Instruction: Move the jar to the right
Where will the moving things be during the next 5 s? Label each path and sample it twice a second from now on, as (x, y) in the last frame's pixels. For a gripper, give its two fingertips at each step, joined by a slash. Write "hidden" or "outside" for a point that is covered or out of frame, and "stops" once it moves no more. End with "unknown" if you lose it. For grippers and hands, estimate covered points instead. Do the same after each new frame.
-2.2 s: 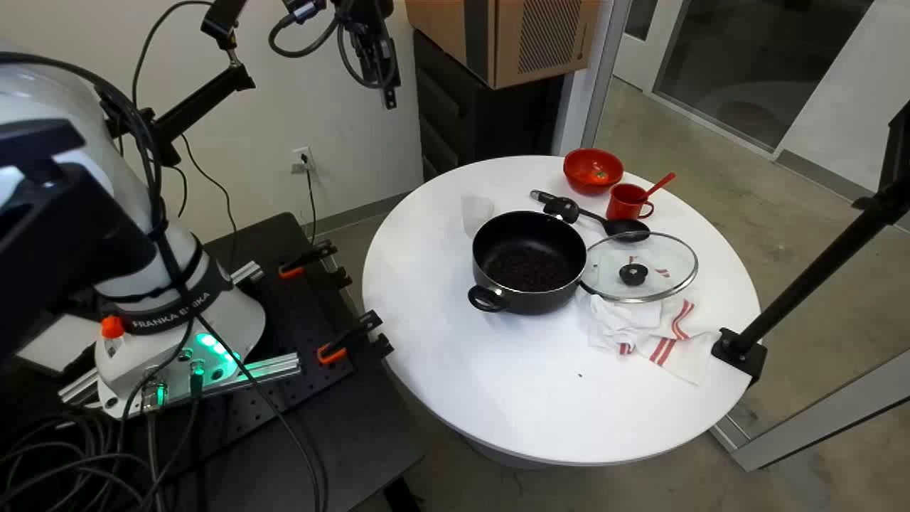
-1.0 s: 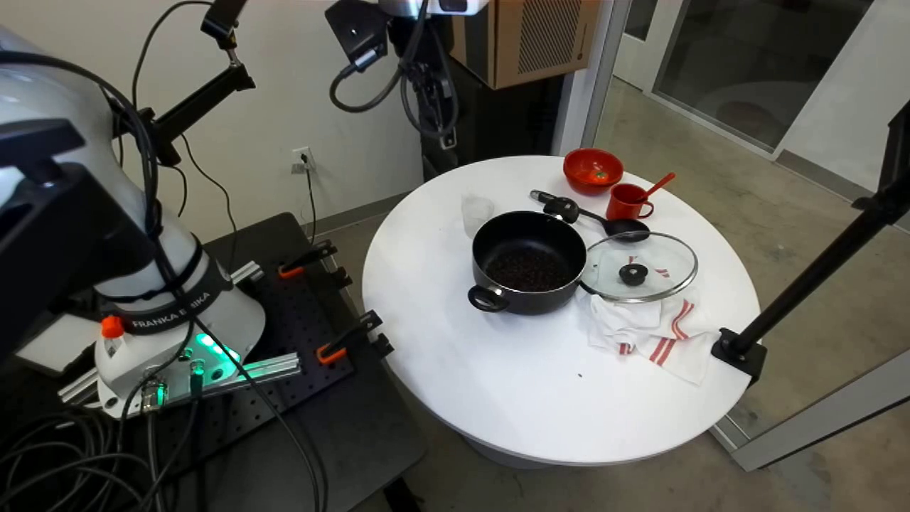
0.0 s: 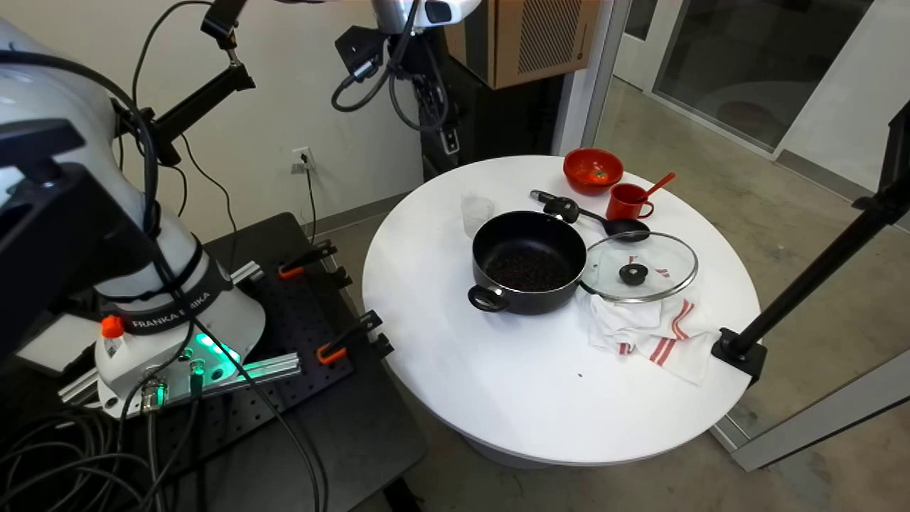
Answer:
gripper: (455, 150)/(437, 129) (431, 138)/(413, 120) (431, 137)/(413, 119) (431, 137)/(413, 119) (431, 137)/(413, 120) (408, 136)/(380, 116) (402, 139)/(372, 120) (404, 144)/(372, 126) (390, 147)/(350, 135) (409, 131)/(365, 128) (404, 139)/(357, 132)

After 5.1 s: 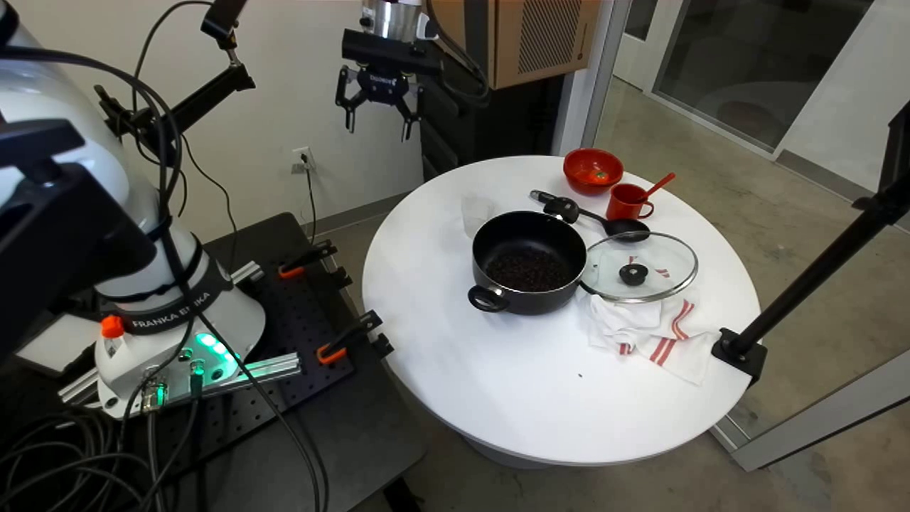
gripper: (403, 141)/(356, 134) (399, 150)/(349, 139) (398, 153)/(348, 143) (428, 149)/(383, 151) (471, 139)/(436, 150) (476, 138)/(442, 150) (494, 116)/(467, 139) (511, 147)/(482, 171) (498, 166)/(469, 184) (484, 173)/(456, 188) (481, 183)/(455, 198)

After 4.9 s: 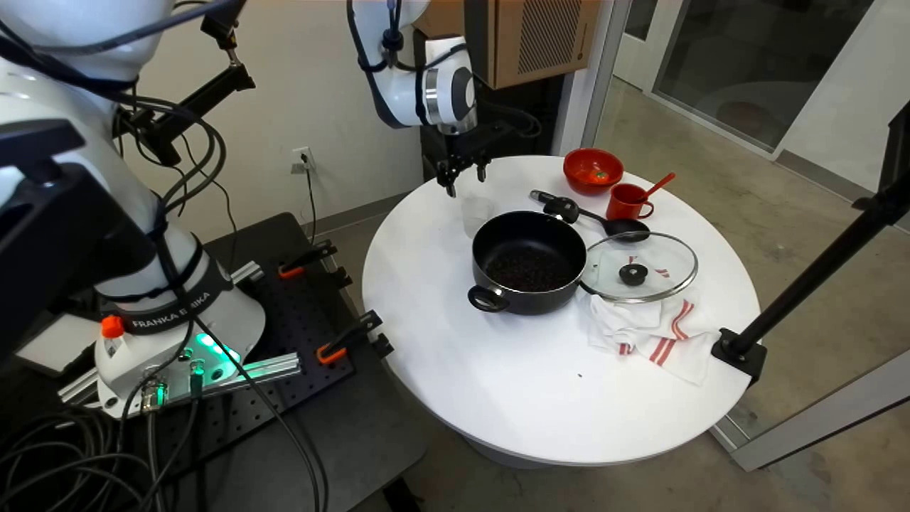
translucent plastic measuring jar: (478, 218) (478, 218) (478, 218) (502, 184) (552, 135) (616, 154) (611, 194) (601, 236) (593, 270) (586, 280) (579, 289)
gripper: (481, 181)/(455, 196) (477, 188)/(453, 203) (473, 195)/(463, 202) (494, 162)/(487, 167) (542, 114)/(534, 120) (608, 128)/(598, 134) (653, 161)/(638, 166) (624, 194)/(609, 199) (603, 241)/(587, 242) stops

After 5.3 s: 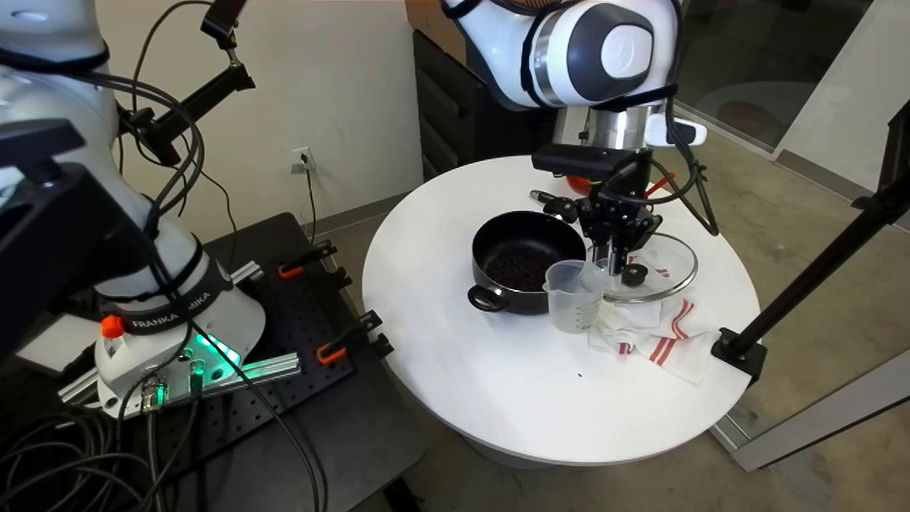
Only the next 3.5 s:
translucent plastic measuring jar: (574, 296) (583, 297) (576, 308) (562, 324) (550, 337) (542, 343) stops
gripper: (618, 274)/(605, 269) (631, 282)/(619, 275) (606, 285)/(597, 277) (597, 311)/(589, 302) (585, 332)/(577, 322) (568, 338)/(560, 329) (586, 334)/(566, 315) (611, 307)/(577, 281)

